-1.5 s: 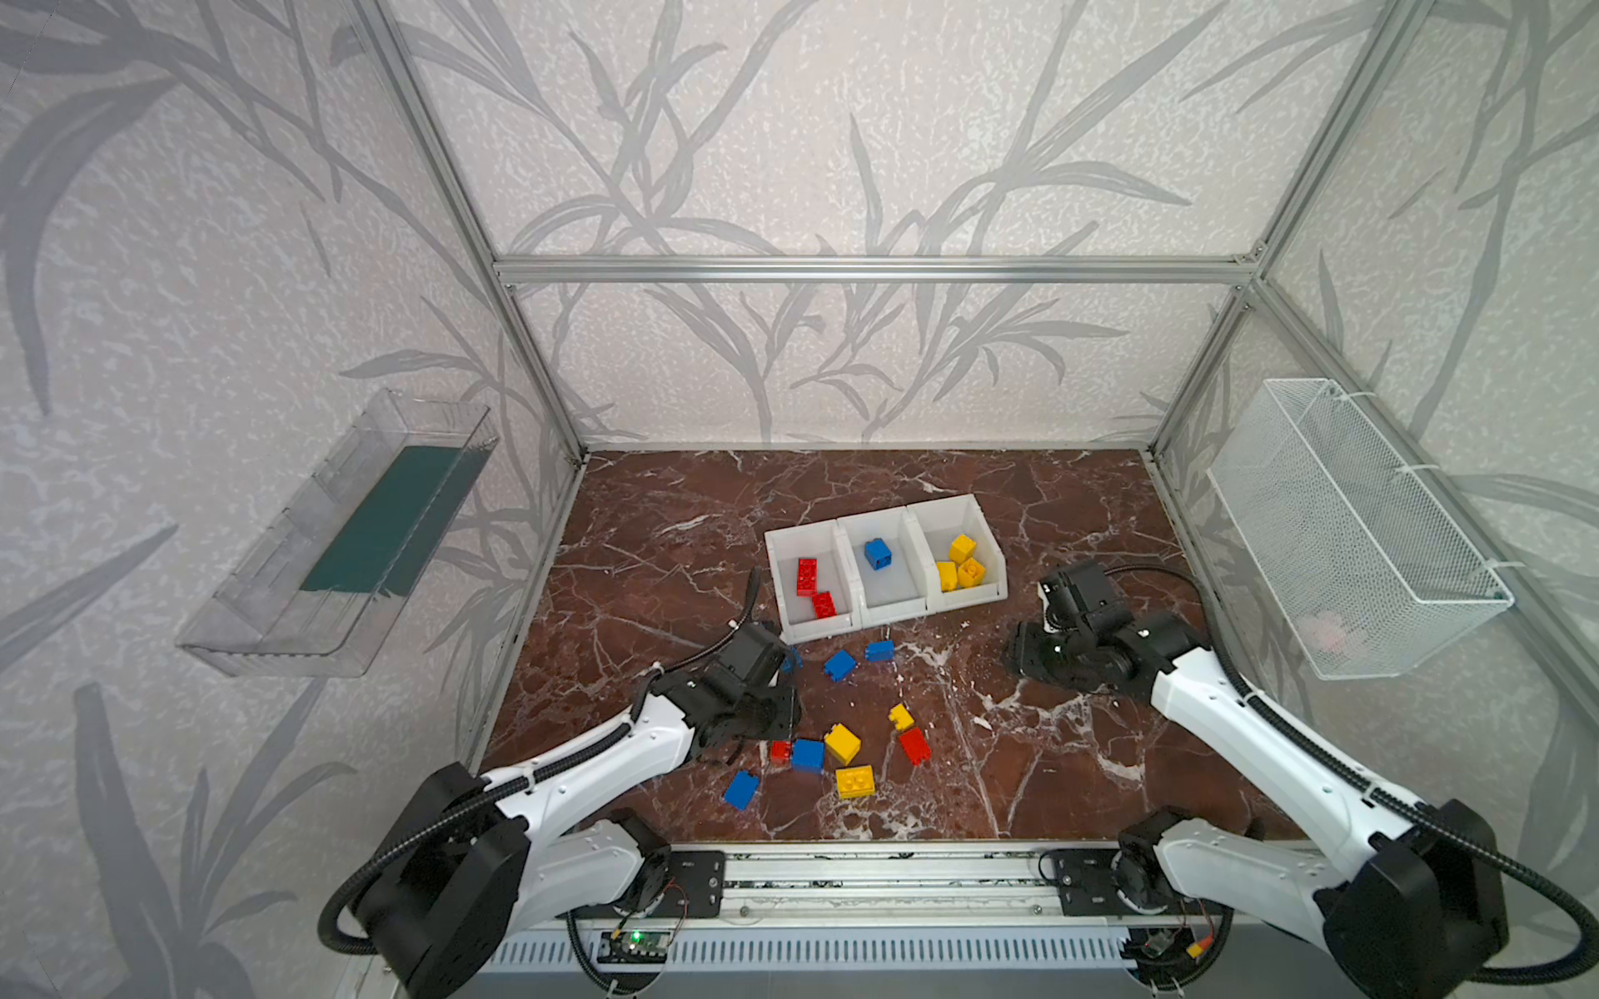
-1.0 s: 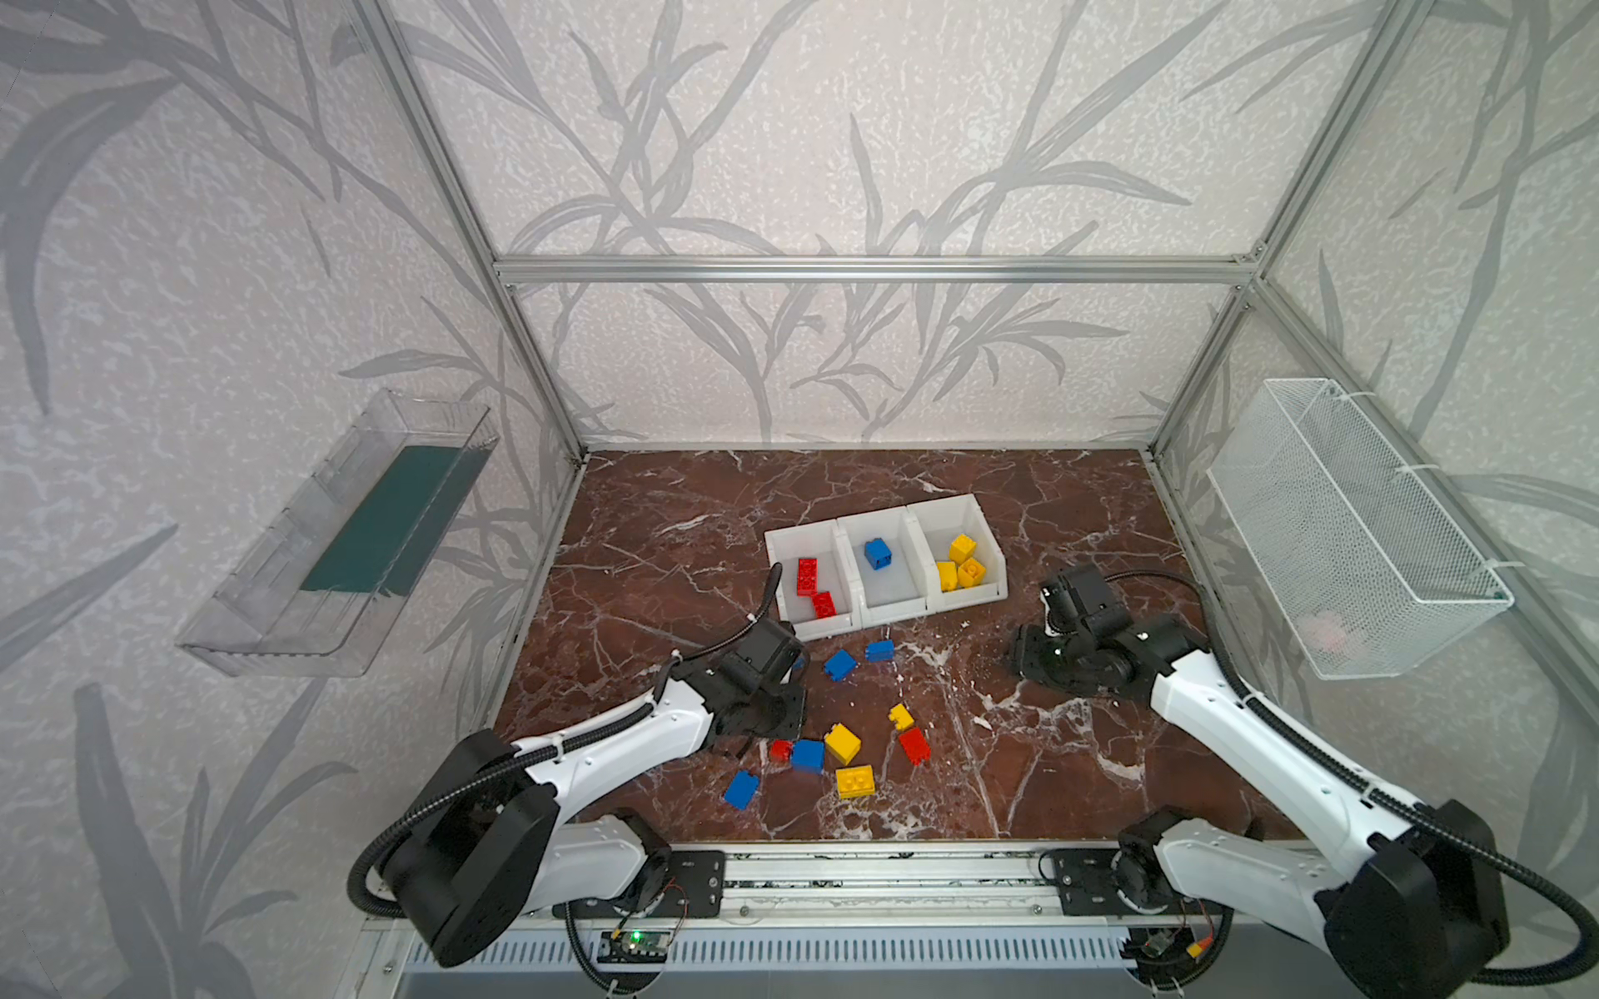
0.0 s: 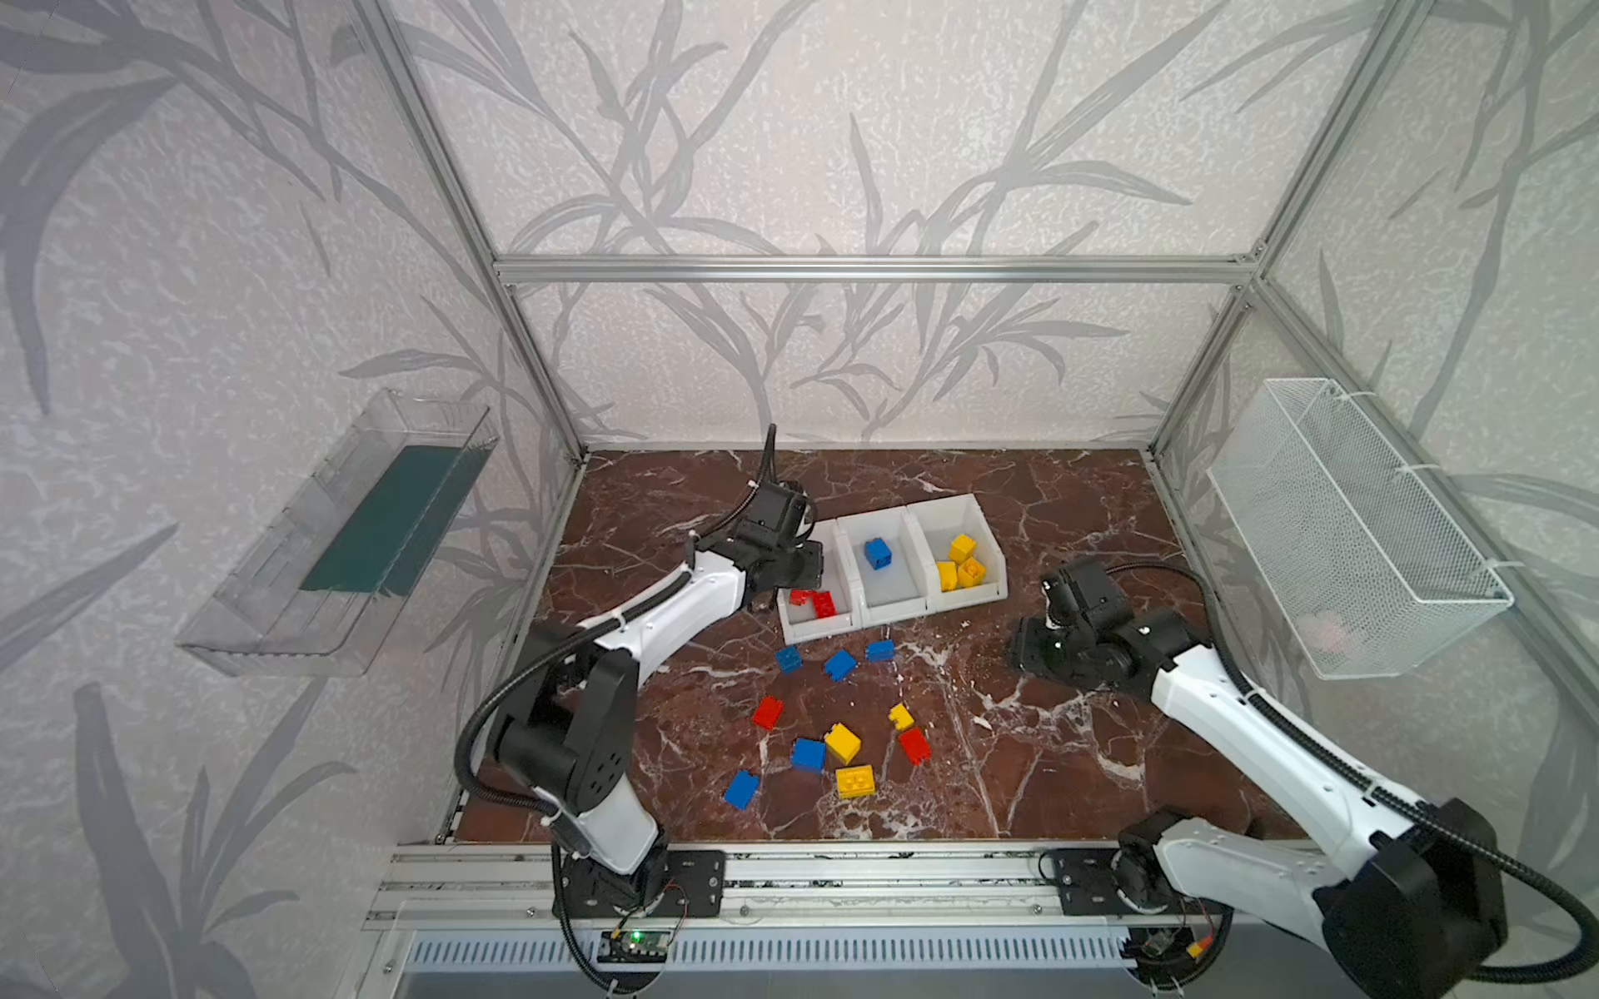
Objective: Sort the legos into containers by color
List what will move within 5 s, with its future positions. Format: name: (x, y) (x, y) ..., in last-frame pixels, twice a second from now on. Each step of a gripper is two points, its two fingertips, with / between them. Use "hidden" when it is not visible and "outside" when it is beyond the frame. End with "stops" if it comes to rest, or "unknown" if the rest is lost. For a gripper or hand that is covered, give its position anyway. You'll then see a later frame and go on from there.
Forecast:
small blue lego brick: (879, 649) (879, 649) (879, 649) (879, 649) hidden hidden hidden hidden hidden (890, 579) (892, 578)
robot's left gripper: (806, 563)/(817, 564) (799, 558)/(826, 558) (775, 555)/(806, 555) (724, 595)/(759, 590) (711, 631)/(746, 623) (720, 636)/(753, 628) (724, 639)/(757, 630) (725, 644)/(758, 635) stops
robot's right gripper: (1006, 650)/(1043, 661) (1007, 651)/(1046, 662) (1005, 652)/(1045, 662) (949, 668)/(989, 669) (870, 648)/(909, 644) (856, 649)/(893, 643) (867, 651)/(891, 647) (872, 637)/(896, 631) (883, 543)/(907, 540) (878, 562)/(912, 555) (887, 572)/(922, 566)

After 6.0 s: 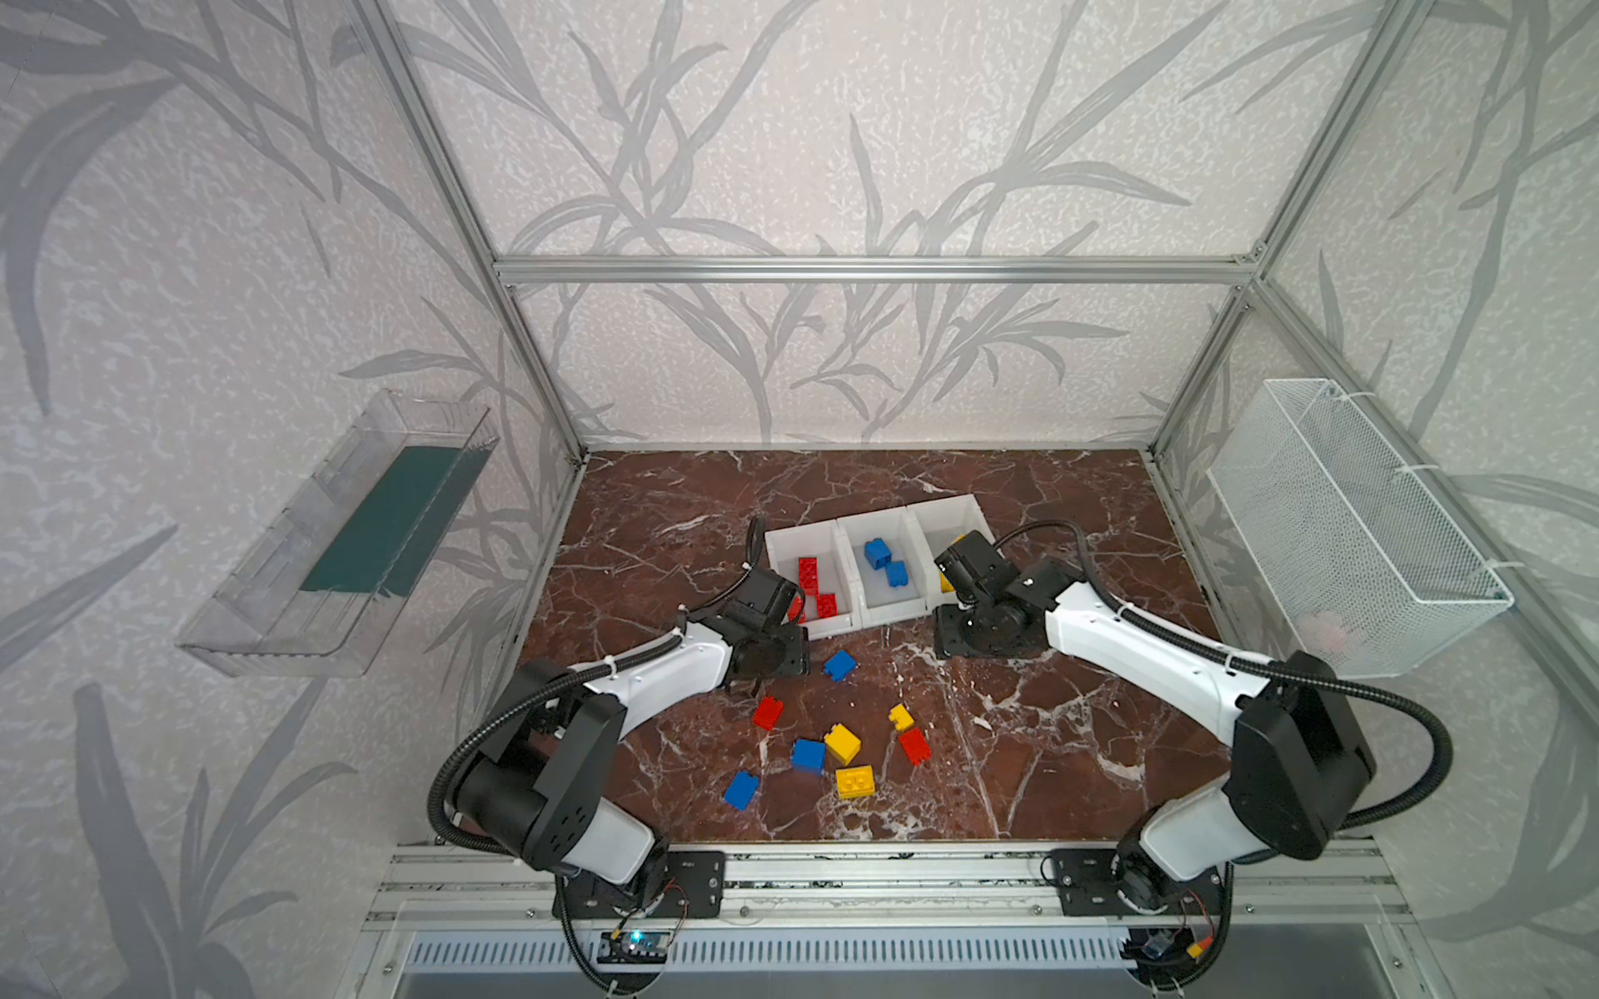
robot's left gripper: (773, 659)/(809, 655) (772, 662)/(801, 659) (760, 670)/(778, 669) (794, 603)/(812, 605) (872, 562)/(888, 565) (867, 562)/(897, 568) (829, 562)/(863, 568) (740, 597)/(778, 594) (708, 614)/(748, 607) stops
robot's right gripper: (938, 641)/(976, 641) (939, 641)/(977, 642) (939, 641)/(977, 642) (945, 640)/(983, 641) (992, 669)/(1032, 672) (1001, 672)/(1042, 677) (994, 691)/(1035, 693) (918, 704)/(955, 694) (842, 748)/(874, 726) (835, 759)/(860, 739) (842, 745)/(858, 732)

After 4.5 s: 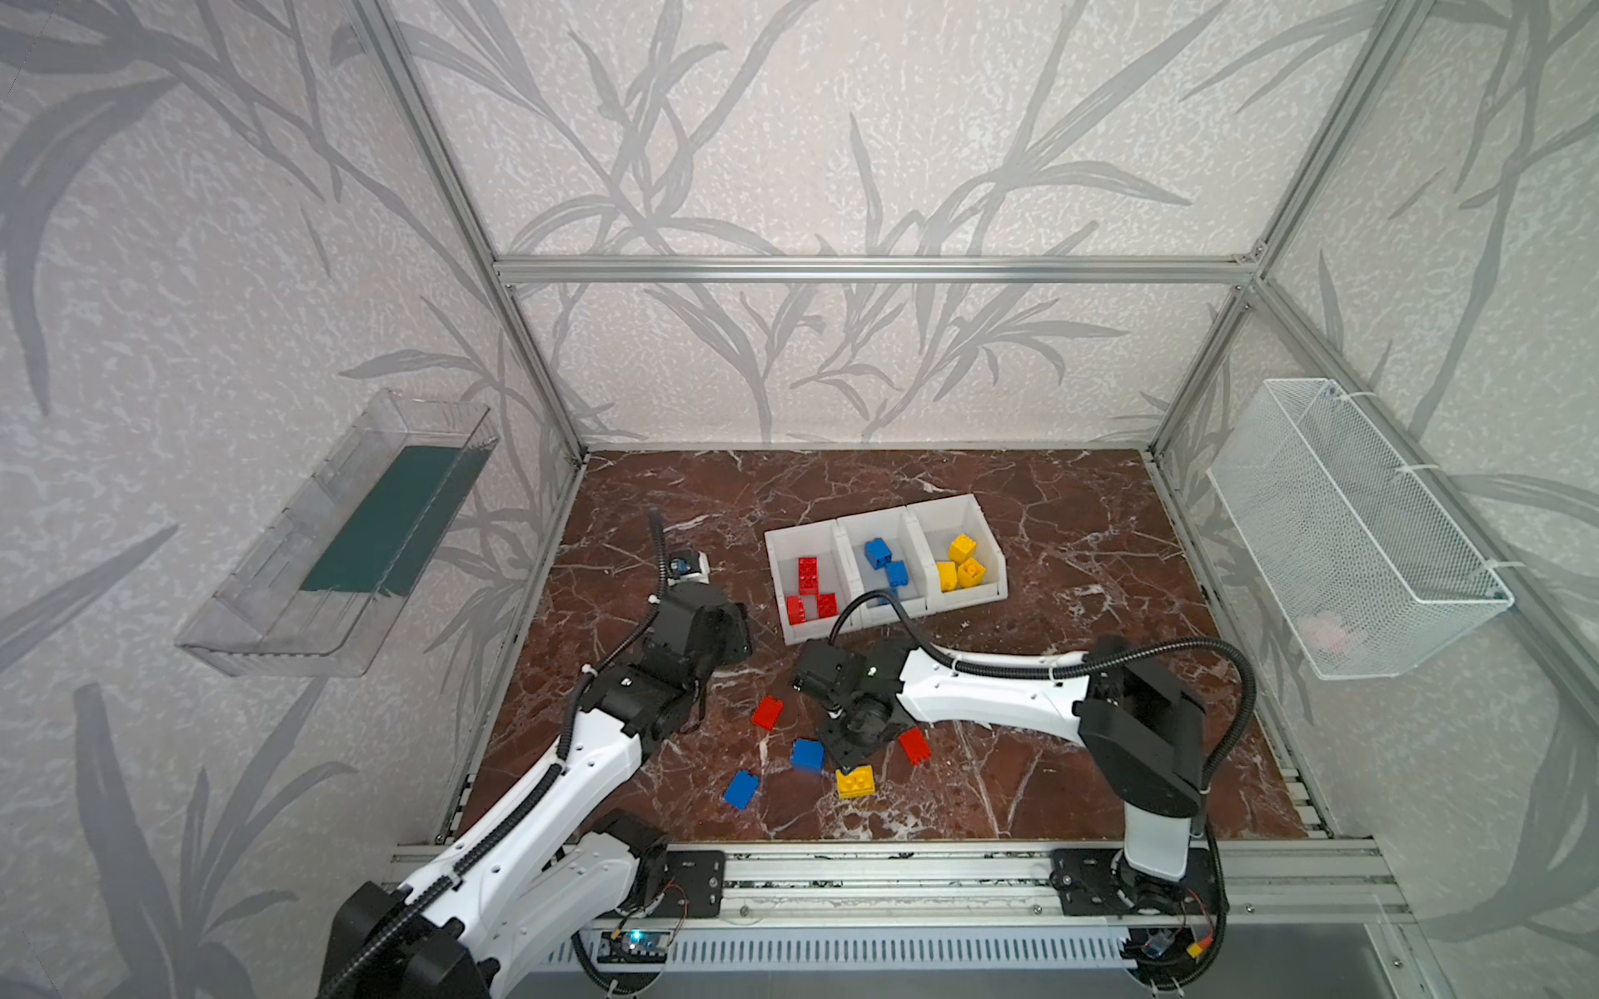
robot's left gripper: (706, 616)/(746, 609) (705, 619)/(745, 610) (707, 624)/(747, 615) (712, 637)/(751, 627) (715, 642)/(752, 632) (721, 650)/(759, 640) (741, 681)/(777, 677) (759, 699)/(795, 701) (759, 705)/(789, 709) (768, 706)/(787, 708) (803, 570)/(821, 572)
robot's right gripper: (835, 759)/(860, 739) (842, 745)/(858, 732) (933, 579)/(952, 574) (947, 526)/(965, 524) (939, 533)/(969, 530) (957, 547)/(989, 544) (993, 622)/(1027, 624) (1005, 638)/(1040, 644) stops

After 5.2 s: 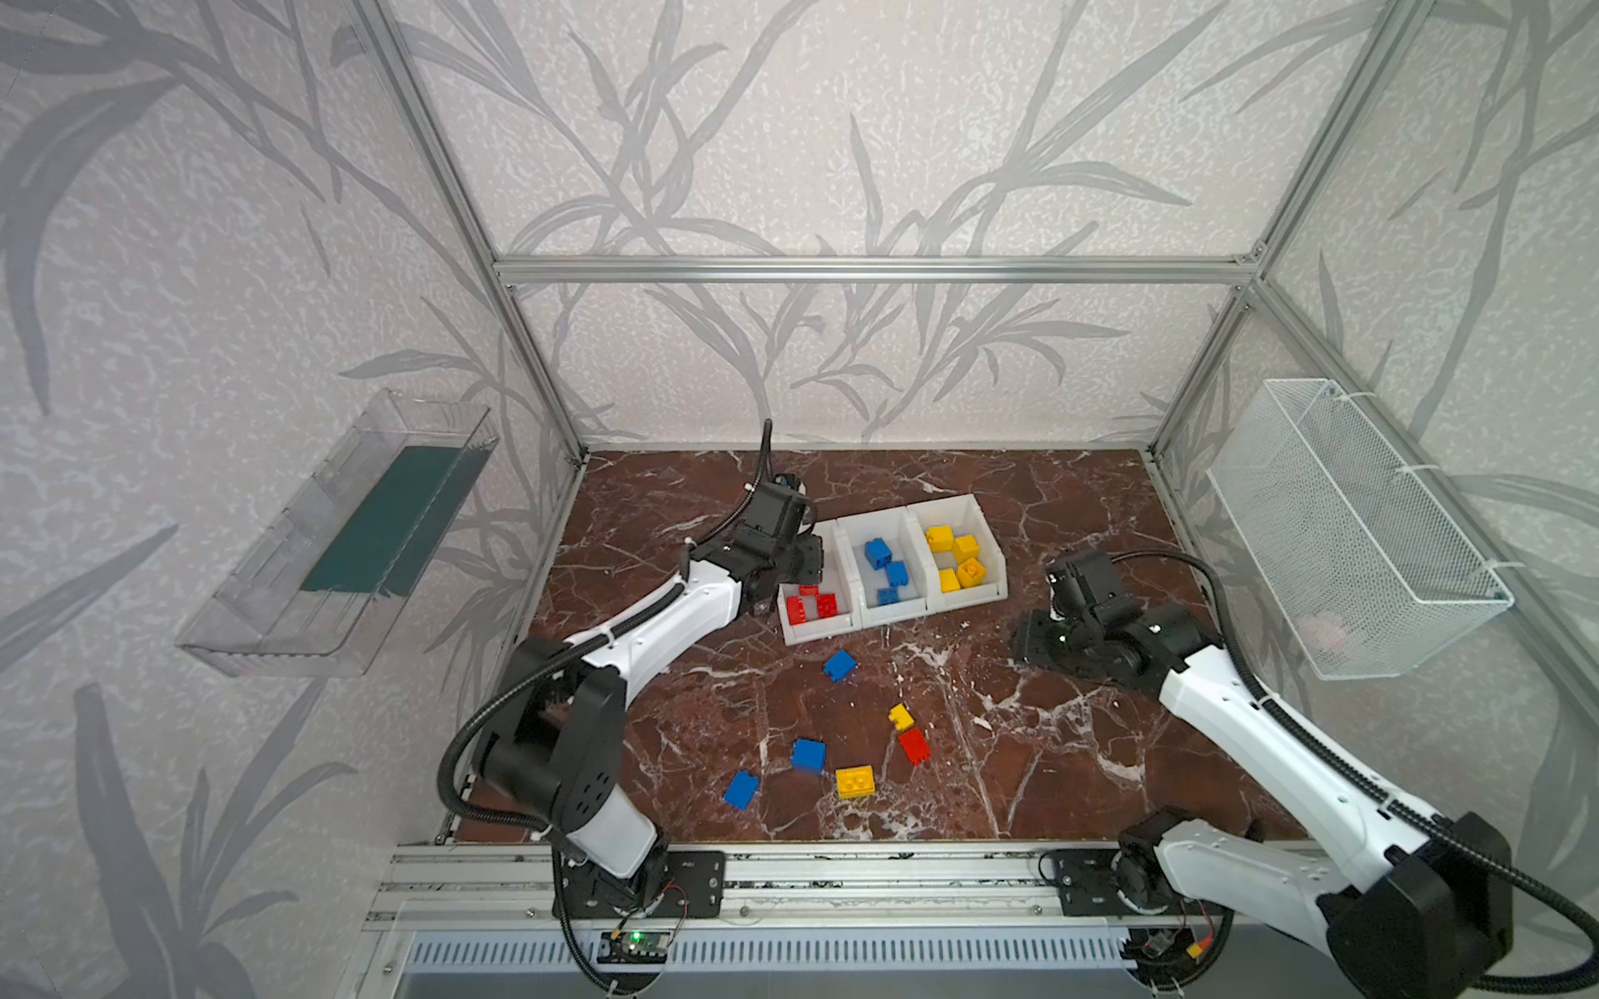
robot's left gripper: (803, 552)/(819, 553) (808, 567)/(836, 566) (801, 564)/(832, 562) (772, 577)/(804, 573) (740, 607)/(774, 601) (733, 621)/(767, 614) (732, 621)/(766, 614) (729, 627)/(764, 619) (726, 634)/(760, 625) stops
robot's right gripper: (1012, 639)/(1046, 646) (1014, 645)/(1047, 653) (1017, 652)/(1050, 660) (977, 685)/(1011, 685) (916, 701)/(946, 692) (890, 720)/(917, 708) (893, 721)/(906, 715) (906, 681)/(918, 675) (953, 524)/(965, 522) (943, 549)/(972, 543) (945, 552)/(973, 547)

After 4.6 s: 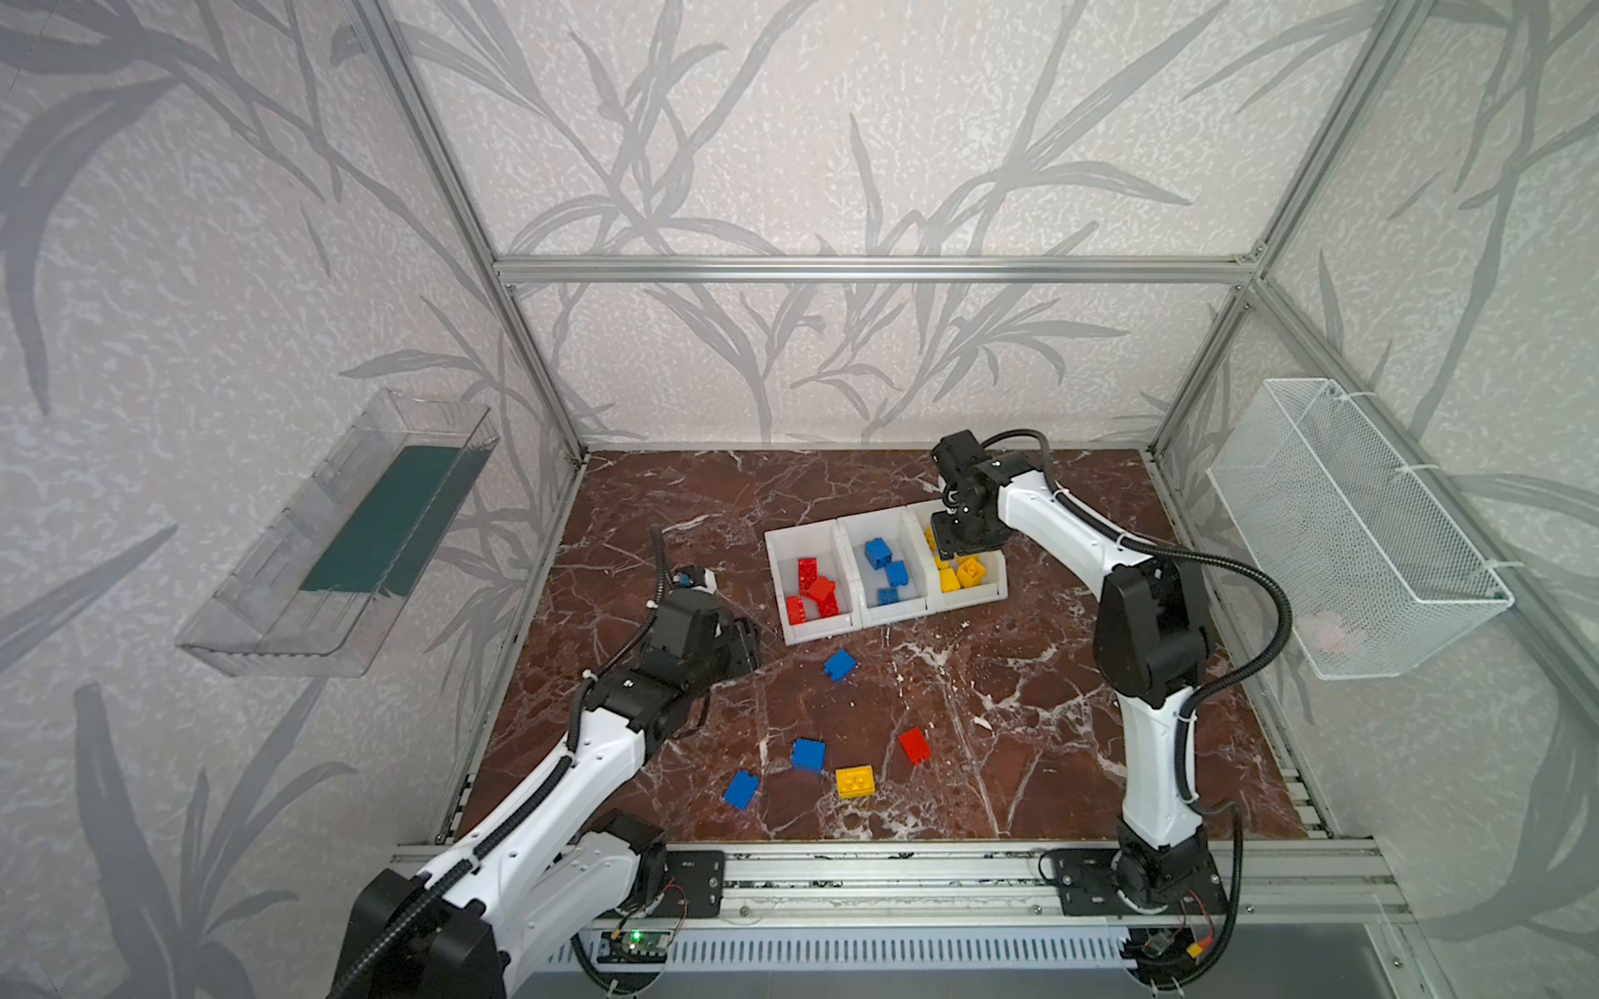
blue lego brick: (839, 664) (839, 664) (839, 664) hidden hidden hidden hidden hidden (869, 579) stops
robot's left gripper: (725, 638)/(759, 629) (726, 641)/(760, 633) (767, 644)/(802, 645) (821, 647)/(853, 660) (833, 659)/(863, 675) (845, 664)/(859, 673) (883, 606)/(898, 615) (886, 561)/(903, 569) (872, 554)/(902, 569) (825, 553)/(858, 562) (779, 578)/(814, 583)
robot's right gripper: (945, 550)/(973, 544) (946, 550)/(975, 546) (976, 594)/(1008, 594) (996, 630)/(1028, 633) (996, 633)/(1028, 637) (999, 637)/(1031, 641) (1002, 634)/(1034, 639) (1010, 638)/(1042, 643) (1015, 640)/(1049, 645) (971, 683)/(1005, 681) (910, 737)/(942, 727)

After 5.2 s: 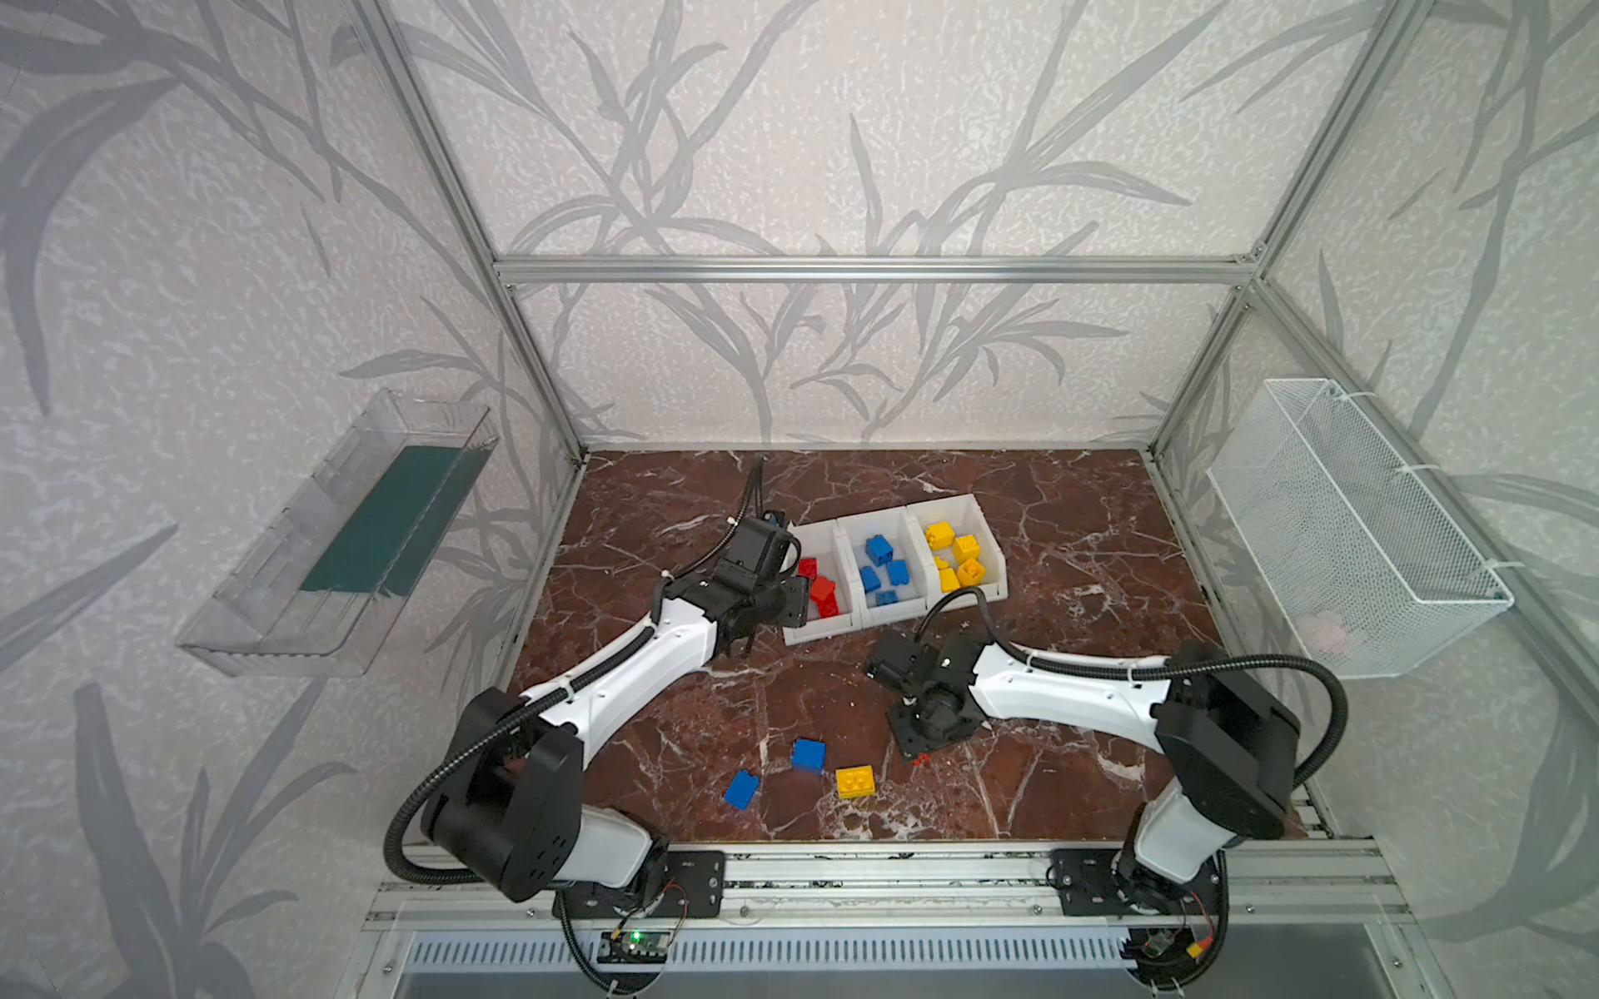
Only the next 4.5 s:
red lego brick: (914, 744) (914, 744) hidden hidden (828, 575) stops
robot's left gripper: (772, 590)/(807, 594) (768, 596)/(803, 599) (755, 603)/(790, 605) (733, 632)/(770, 631) (733, 634)/(770, 633) (746, 648)/(783, 649) (779, 708)/(818, 719) (792, 736)/(832, 749) (799, 750)/(832, 761) (814, 720)/(838, 729)
robot's right gripper: (903, 745)/(935, 734) (904, 748)/(923, 741) (850, 674)/(868, 665) (812, 547)/(830, 539) (815, 564)/(842, 552) (830, 554)/(859, 541) (904, 592)/(936, 583) (933, 603)/(968, 598) (940, 615)/(974, 611) (951, 613)/(984, 610)

